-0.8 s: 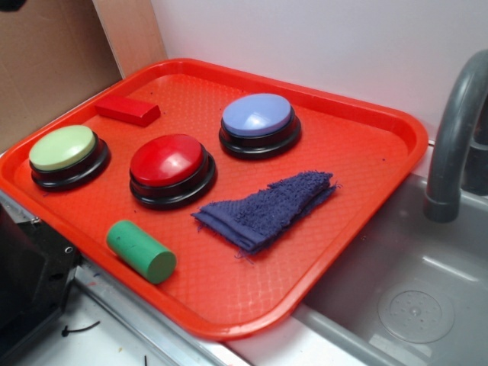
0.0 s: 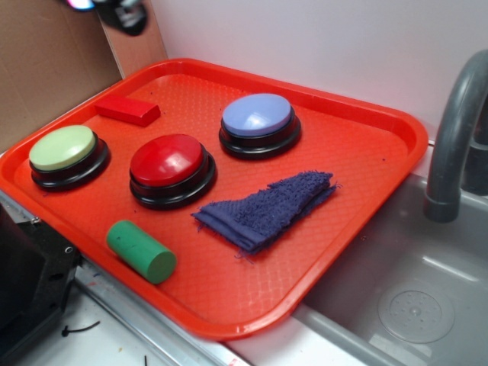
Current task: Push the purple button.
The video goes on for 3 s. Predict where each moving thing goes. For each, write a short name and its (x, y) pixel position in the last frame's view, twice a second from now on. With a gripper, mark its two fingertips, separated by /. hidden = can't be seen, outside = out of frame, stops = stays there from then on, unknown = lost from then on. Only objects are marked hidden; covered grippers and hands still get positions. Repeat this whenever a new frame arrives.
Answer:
robot's right gripper: (86, 9)/(128, 25) (186, 54)/(218, 69) (221, 95)/(252, 121) (237, 101)/(269, 127) (207, 77)/(240, 101) (170, 44)/(208, 65) (146, 27)/(185, 46)

